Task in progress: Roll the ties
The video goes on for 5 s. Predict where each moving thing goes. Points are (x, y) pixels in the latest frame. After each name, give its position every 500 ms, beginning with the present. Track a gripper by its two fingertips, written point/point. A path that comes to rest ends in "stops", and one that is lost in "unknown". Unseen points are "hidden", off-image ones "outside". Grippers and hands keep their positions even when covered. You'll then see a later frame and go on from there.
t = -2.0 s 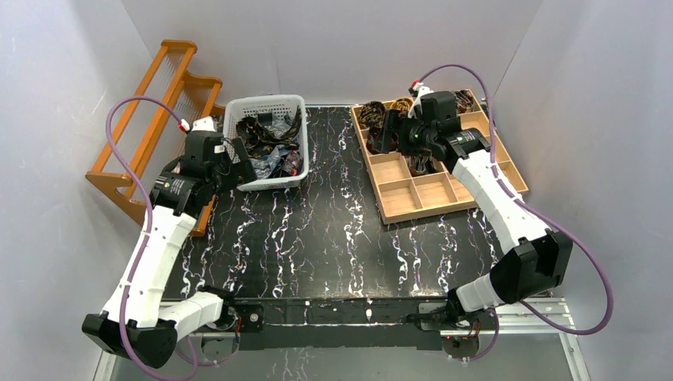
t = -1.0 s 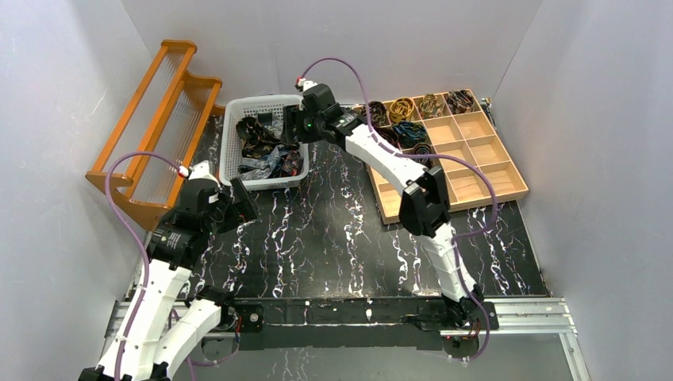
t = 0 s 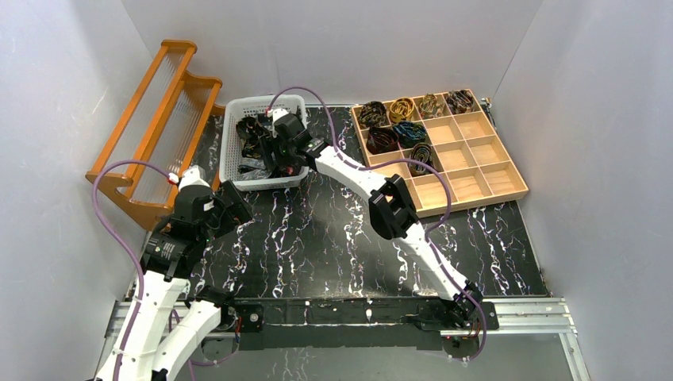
dark tie with red flowers: (291, 163) (291, 164) (290, 165) (288, 166) (286, 167) (286, 167) (286, 167) (286, 167) (285, 156) (283, 132) (289, 125)
robot's right gripper: (264, 161)/(283, 154) (273, 158)/(276, 156) (260, 147)/(272, 143) (261, 161)/(278, 156) (256, 164)/(268, 159) (258, 155)/(269, 150) (274, 150)/(294, 140) (273, 175)/(288, 164) (281, 160)/(282, 160) (281, 110)/(282, 110) (292, 106)/(293, 105)

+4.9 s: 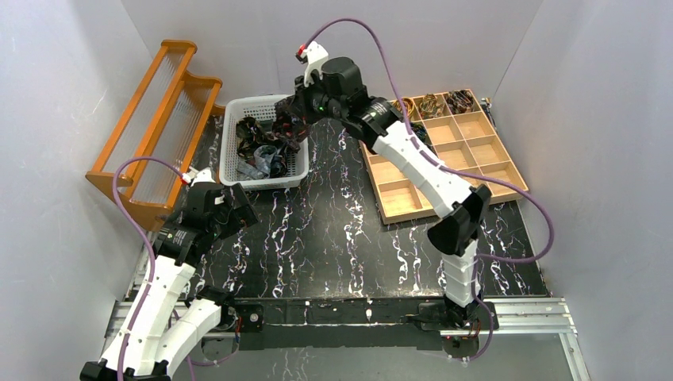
dark tie with red flowers: (288, 126) (296, 113) (314, 151) (338, 230) (342, 234) (341, 228) (341, 222) (345, 191) (382, 169) (446, 156) (361, 247)
robot's left gripper: (228, 228)/(256, 212) (231, 227)/(257, 211) (234, 224)/(260, 208) (237, 226)/(263, 211) (236, 227)/(262, 212) (235, 229)/(261, 214) (234, 230)/(261, 215) (233, 230)/(260, 215) (236, 227)/(263, 212) (244, 225)/(270, 210) (225, 231)/(251, 214)
robot's right gripper: (289, 107)/(290, 107) (302, 88)/(303, 88) (320, 143)/(320, 142) (346, 223)/(370, 210) (308, 193)/(331, 184) (307, 181)/(314, 176) (303, 152)/(304, 152) (314, 115)/(315, 114) (396, 85)/(397, 85) (407, 93)/(408, 93) (311, 228)/(311, 227)

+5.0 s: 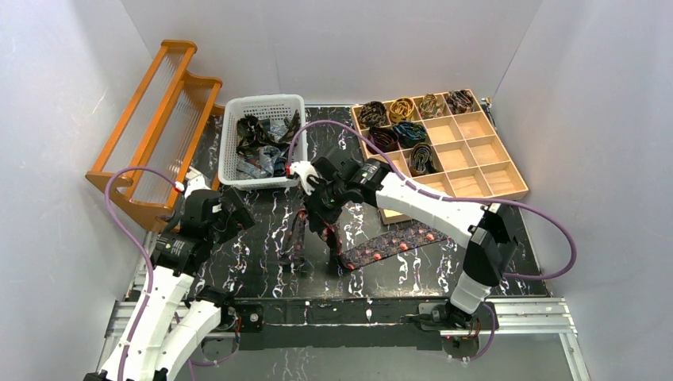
dark tie with red flowers: (361, 247) (358, 246) (351, 248) (347, 249) (347, 249) (347, 249) (354, 248) (357, 248) (360, 247) (365, 247) (372, 251)
robot's left gripper: (225, 231)/(252, 214) (229, 238)/(255, 221) (250, 248)/(273, 230) (259, 249)/(280, 232) (261, 253)/(281, 236) (265, 249)/(285, 235) (308, 251)/(332, 258) (316, 253)/(338, 272) (320, 254)/(331, 266) (326, 255)/(326, 255) (325, 248)/(333, 256)
robot's right gripper: (311, 228)/(311, 228) (293, 230)/(303, 218) (354, 227)/(377, 226) (391, 235)/(410, 245) (413, 239)/(428, 252) (422, 244)/(422, 244) (432, 243)/(434, 245) (429, 238)/(443, 249) (434, 238)/(434, 238) (441, 233)/(441, 233) (452, 239)/(452, 239)

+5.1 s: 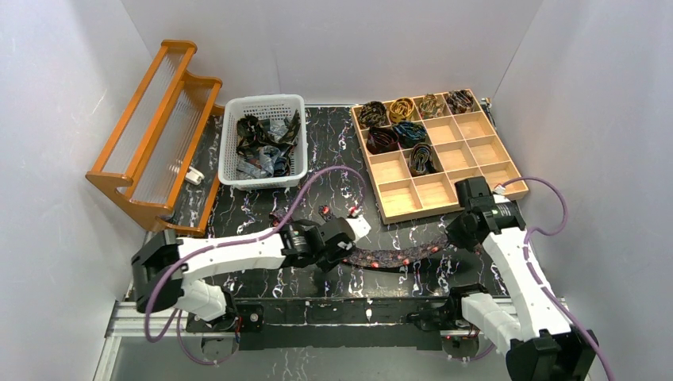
dark tie with red flowers: (373, 252) (375, 249) (381, 242) (380, 250) (377, 259) (375, 256) (375, 256) (375, 256) (367, 254) (354, 250) (354, 248)
robot's left gripper: (327, 251)/(334, 260) (333, 243)/(341, 262) (343, 245)/(346, 255) (361, 254)/(361, 254) (341, 263)/(344, 265) (321, 240)/(339, 246) (274, 237)/(299, 227) (263, 248)/(287, 234) (261, 249)/(285, 234) (251, 237)/(275, 221) (268, 254)/(290, 240)
robot's right gripper: (452, 240)/(452, 240) (449, 232)/(449, 232) (450, 227)/(450, 227) (455, 229)/(455, 229) (449, 237)/(451, 239) (419, 202)/(440, 217) (342, 253)/(350, 227) (341, 286)/(333, 254) (331, 262)/(331, 262) (329, 216)/(329, 216) (360, 224)/(360, 224)

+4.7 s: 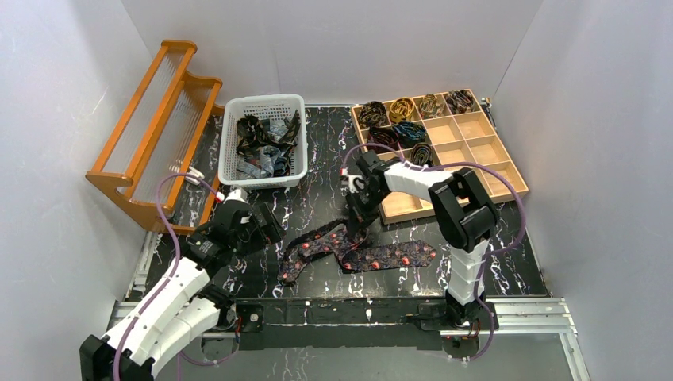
dark tie with red flowers: (352, 249) (355, 246) (356, 242) (345, 240) (342, 240) (342, 240) (329, 238) (320, 241) (312, 244) (315, 242) (318, 240)
robot's left gripper: (261, 245)/(285, 232) (271, 266)/(291, 252) (290, 254)/(290, 254) (240, 207)/(240, 207) (230, 215)/(230, 215) (231, 215)/(231, 215) (229, 215)/(229, 215) (226, 212)/(226, 212) (225, 213)/(225, 213) (228, 211)/(228, 211) (232, 214)/(232, 214)
robot's right gripper: (350, 235)/(350, 235) (361, 227)/(361, 227) (361, 229)/(361, 229) (324, 235)/(336, 230) (346, 237)/(364, 225) (341, 270)/(349, 251) (334, 241)/(334, 240) (328, 233)/(328, 233) (332, 208)/(354, 197) (336, 260)/(358, 251) (374, 238)/(374, 238)

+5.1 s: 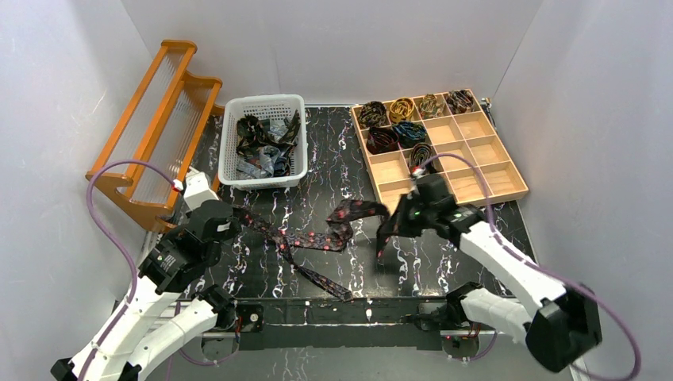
dark tie with red flowers: (319, 240) (325, 244) (332, 245) (332, 247) (332, 247) (332, 247) (335, 246) (345, 241) stops
robot's left gripper: (231, 214)/(231, 214) (227, 214)/(227, 214) (217, 215)/(217, 215) (217, 215)/(217, 215) (229, 212)/(229, 212) (233, 214)/(233, 214) (233, 214)/(233, 214) (236, 215)/(236, 215) (233, 215)/(233, 215) (223, 223)/(237, 216) (209, 229)/(231, 215)
robot's right gripper: (381, 231)/(381, 231) (377, 237)/(377, 237) (405, 250)/(405, 250) (422, 237)/(443, 241) (379, 244)/(394, 245) (381, 273)/(394, 273) (395, 256)/(395, 256) (459, 227)/(459, 227) (492, 210)/(508, 225) (416, 215)/(425, 222) (345, 264)/(359, 263)

